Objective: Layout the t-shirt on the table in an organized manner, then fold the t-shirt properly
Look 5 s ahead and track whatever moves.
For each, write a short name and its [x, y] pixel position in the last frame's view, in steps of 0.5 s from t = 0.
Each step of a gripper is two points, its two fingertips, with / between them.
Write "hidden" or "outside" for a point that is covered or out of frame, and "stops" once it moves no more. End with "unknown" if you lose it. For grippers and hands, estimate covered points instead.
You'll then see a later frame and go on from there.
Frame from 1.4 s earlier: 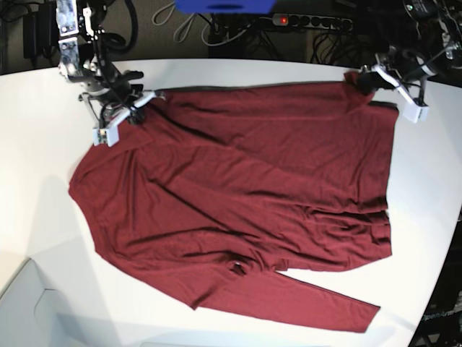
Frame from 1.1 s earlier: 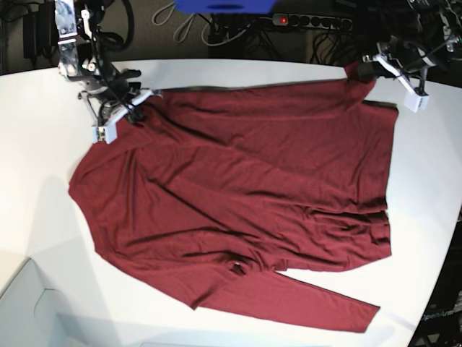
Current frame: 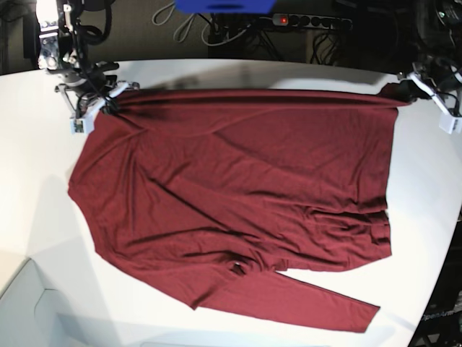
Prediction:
robot's left gripper: [401, 99]/[400, 99] [382, 104]/[381, 104] [397, 100]/[389, 100] [402, 115]/[386, 115] [403, 139]/[387, 140] [363, 162]/[344, 162] [384, 180]/[367, 181] [391, 188]/[373, 189] [400, 221]/[381, 222] [387, 177]/[369, 177] [396, 159]/[379, 161]
robot's right gripper: [114, 108]/[113, 108] [116, 108]/[115, 108] [117, 109]/[116, 109] [117, 109]/[116, 109] [117, 111]/[117, 111] [120, 115]/[119, 115] [120, 119]/[119, 119] [123, 136]/[122, 136] [121, 219]/[120, 219] [134, 260]/[133, 259] [133, 246]/[132, 245]

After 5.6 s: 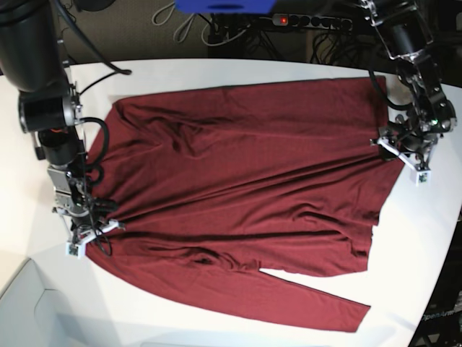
dark red long-sleeved t-shirt: [241, 190] [238, 192] [234, 192] [233, 192] [232, 192] [232, 192] [231, 192] stops
robot's left gripper: [398, 153]/[381, 155] [419, 196]/[399, 196] [365, 269]/[346, 270] [344, 255]/[326, 256] [364, 251]/[346, 254] [378, 242]/[361, 246] [399, 273]/[381, 280] [392, 203]/[373, 210] [380, 186]/[363, 193] [384, 186]/[366, 193] [386, 187]/[369, 194]
robot's right gripper: [96, 239]/[96, 239] [100, 244]/[100, 244] [105, 236]/[104, 236] [89, 222]/[88, 222] [87, 208]/[87, 208] [86, 212]/[85, 212] [73, 215]/[71, 214] [98, 166]/[91, 165] [101, 142]/[94, 140] [78, 120]/[72, 118] [116, 146]/[109, 145]

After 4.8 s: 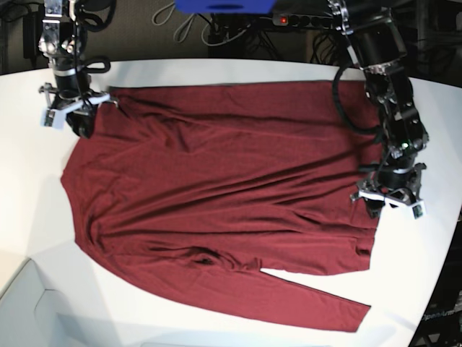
dark red long-sleeved t-shirt: [228, 190] [229, 190] [229, 187] [230, 185] [231, 180] stops
robot's left gripper: [390, 208]/[372, 216] [391, 167]/[374, 174] [391, 149]/[373, 156] [394, 145]/[376, 151] [395, 141]/[377, 147] [395, 147]/[377, 153] [404, 165]/[386, 173] [392, 91]/[374, 97] [392, 82]/[369, 90] [386, 78]/[369, 85] [382, 83]/[380, 83]
robot's right gripper: [89, 137]/[82, 136] [127, 142]/[121, 142] [123, 122]/[116, 122] [123, 119]/[116, 118] [122, 110]/[116, 109] [126, 112]/[120, 112] [131, 120]/[113, 119] [127, 109]/[109, 109] stops

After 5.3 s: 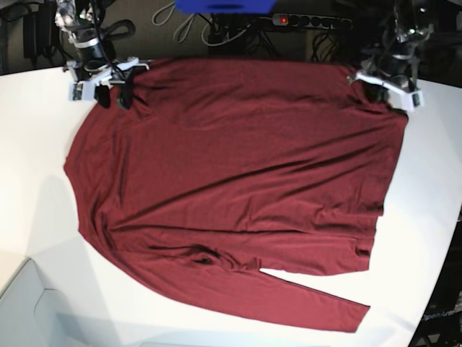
dark red long-sleeved t-shirt: [232, 179] [231, 179] [231, 179] [231, 179] [232, 181] [230, 191] [231, 199] stops
robot's left gripper: [370, 106]/[368, 106] [376, 113]/[374, 114] [378, 122]/[377, 122] [378, 121]/[377, 122] [379, 121]/[377, 121] [400, 116]/[399, 117] [403, 128]/[402, 128] [406, 132]/[404, 132] [415, 138]/[413, 139] [407, 130]/[406, 131] [407, 134]/[406, 135]
robot's right gripper: [129, 107]/[112, 107] [156, 84]/[138, 85] [157, 75]/[139, 76] [157, 76]/[139, 78] [154, 78]/[152, 78] [132, 99]/[130, 99] [131, 130]/[129, 130] [136, 154]/[134, 154] [139, 148]/[138, 148] [148, 148]/[147, 148] [150, 142]/[148, 142]

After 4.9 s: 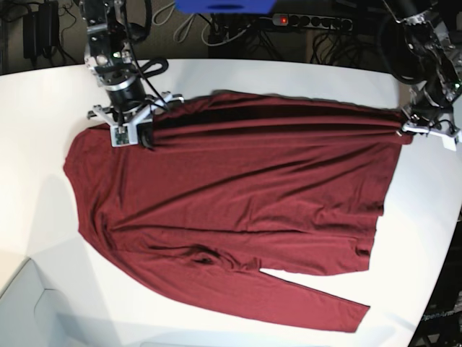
robot's left gripper: [409, 133]/[408, 134] [395, 138]/[394, 139] [408, 135]/[402, 140] [407, 127]/[396, 136] [410, 124]/[394, 137] [416, 134]/[398, 147] [413, 117]/[395, 130] [405, 118]/[392, 126] [399, 122]/[394, 126] [398, 133]/[396, 134] [400, 150]/[399, 151]
robot's right gripper: [149, 146]/[148, 147] [149, 125]/[148, 125] [158, 119]/[156, 119] [158, 119]/[156, 120] [158, 119]/[156, 119] [158, 119]/[156, 119] [158, 119]/[156, 119] [158, 119]/[156, 119] [167, 122]/[146, 127] [202, 92]/[182, 101] [201, 104]/[179, 114]

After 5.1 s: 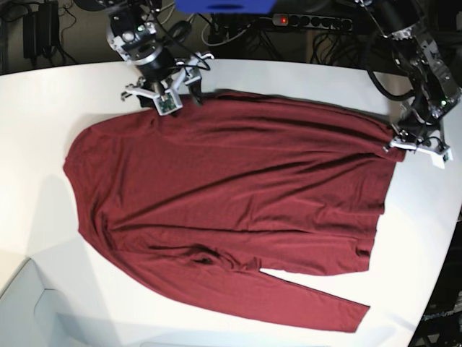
dark red long-sleeved t-shirt: [231, 198] [230, 200] [231, 200] [230, 203] [230, 202] [228, 212] [226, 215] [225, 219] [224, 223] stops
robot's left gripper: [400, 149]/[399, 150] [402, 158]/[401, 159] [403, 159]/[402, 160] [413, 171]/[411, 172] [416, 171]/[415, 172] [415, 176]/[414, 177] [405, 200]/[403, 201] [402, 199]/[400, 200] [388, 210]/[386, 211] [387, 212]/[385, 213] [393, 207]/[379, 216]
robot's right gripper: [201, 105]/[179, 114] [200, 103]/[178, 113] [200, 101]/[190, 107] [194, 101]/[191, 102] [192, 99]/[190, 101] [190, 132]/[187, 133] [195, 145]/[193, 147] [184, 162]/[182, 164] [178, 176]/[175, 178] [180, 184]/[178, 186] [181, 181]/[170, 190]

